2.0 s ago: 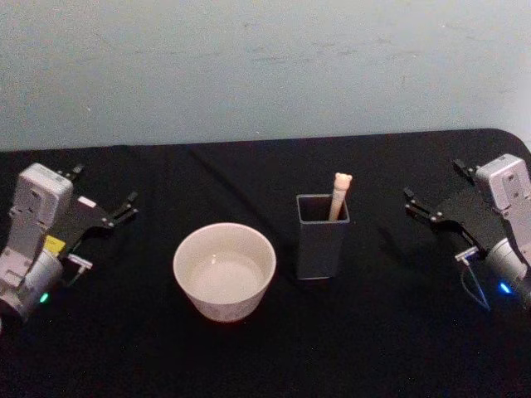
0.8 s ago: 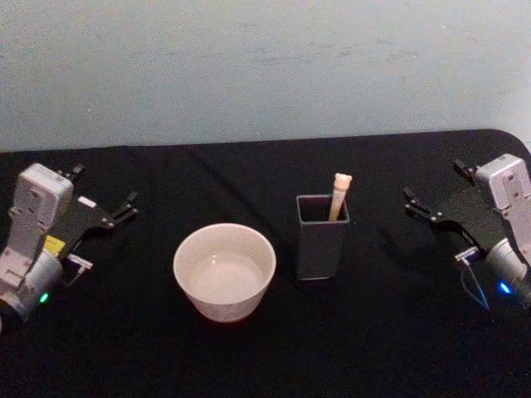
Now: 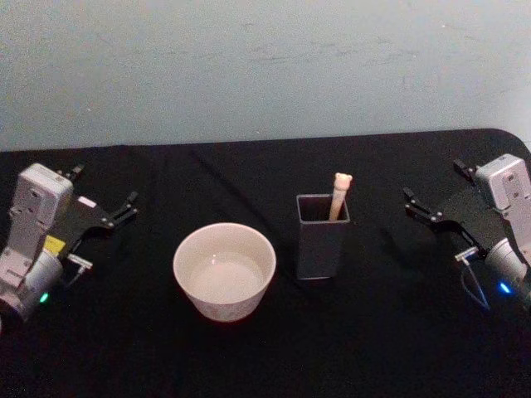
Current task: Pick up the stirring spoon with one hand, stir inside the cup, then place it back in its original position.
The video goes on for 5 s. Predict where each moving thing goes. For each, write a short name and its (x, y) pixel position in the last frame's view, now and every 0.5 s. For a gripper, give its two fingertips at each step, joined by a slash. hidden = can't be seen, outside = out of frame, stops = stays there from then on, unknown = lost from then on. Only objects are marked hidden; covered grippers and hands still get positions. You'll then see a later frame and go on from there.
robot's right gripper: (410, 192)/(458, 166) (409, 191)/(456, 164) (390, 203)/(430, 174) (359, 213)/(389, 181) (335, 212)/(362, 179) (326, 207)/(352, 174) (320, 202)/(346, 171) (321, 202)/(346, 171) (325, 195)/(341, 176) (332, 189)/(338, 182) (332, 189)/(337, 182)

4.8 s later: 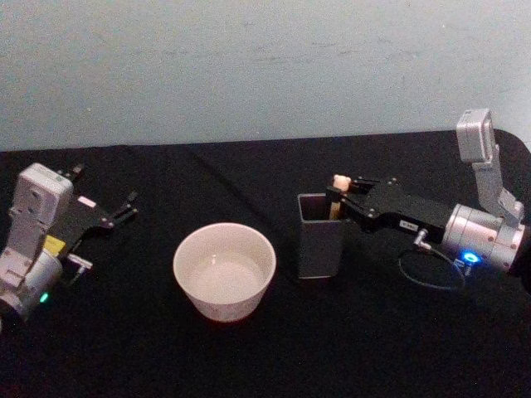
spoon with beige bear handle: (332, 221) (332, 207) (330, 191) (313, 174) (296, 156) (268, 178) (236, 210) (223, 229) (219, 240) (236, 240) (240, 258)
robot's right gripper: (332, 190)/(337, 183) (332, 181)/(338, 173) (338, 154)/(344, 145) (348, 117)/(355, 107) (311, 114)/(317, 102) (248, 149)/(254, 137) (223, 185)/(229, 173) (213, 203)/(219, 192) (207, 215)/(213, 204) (227, 217)/(232, 206) (236, 233)/(242, 221)

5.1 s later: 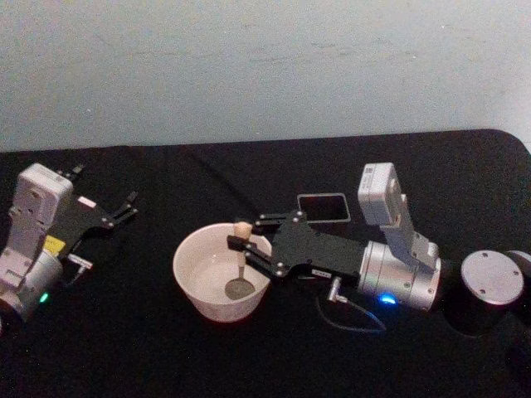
spoon with beige bear handle: (241, 261) (220, 254) (223, 243) (241, 245) (227, 261) (210, 248) (223, 236) (240, 240) (231, 253) (227, 252) (236, 242)
robot's right gripper: (232, 239)/(237, 227) (204, 234)/(209, 222) (211, 214)/(216, 203) (235, 219)/(241, 208) (220, 240)/(226, 228) (197, 221)/(202, 210) (212, 205)/(218, 194) (237, 208)/(243, 198) (227, 233)/(233, 221) (198, 226)/(204, 215) (209, 199)/(216, 189)

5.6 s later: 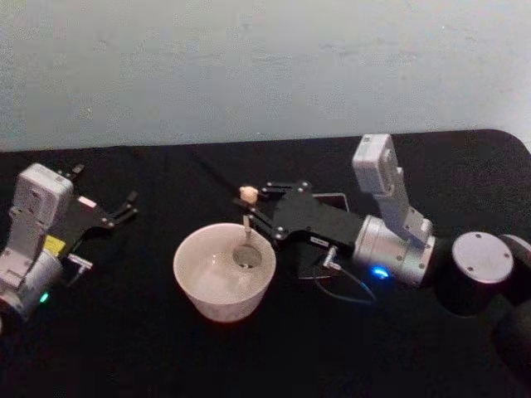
spoon with beige bear handle: (247, 230) (244, 252) (227, 258) (219, 242) (236, 234) (247, 242) (252, 232) (265, 189) (289, 179) (315, 179) (334, 183)
robot's right gripper: (240, 202)/(246, 192) (240, 229)/(246, 218) (209, 239)/(214, 228) (205, 214)/(212, 203) (227, 204)/(234, 195) (243, 215)/(249, 204) (245, 208)/(252, 197) (264, 157)/(271, 145) (301, 133)/(309, 121) (334, 131)/(342, 120) (332, 155)/(339, 144)

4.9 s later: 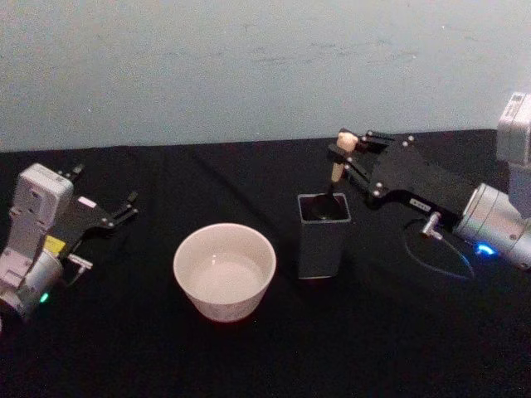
spoon with beige bear handle: (335, 178) (328, 203) (326, 216) (324, 222) (320, 221) stops
robot's right gripper: (334, 149)/(341, 139) (324, 173)/(331, 164) (321, 190)/(328, 181) (322, 194)/(329, 186) (317, 197)/(331, 181) (309, 206)/(338, 172) (312, 187)/(346, 150) (372, 126)/(419, 104) (370, 183)/(414, 164) (371, 179)/(415, 160) (372, 178)/(416, 159)

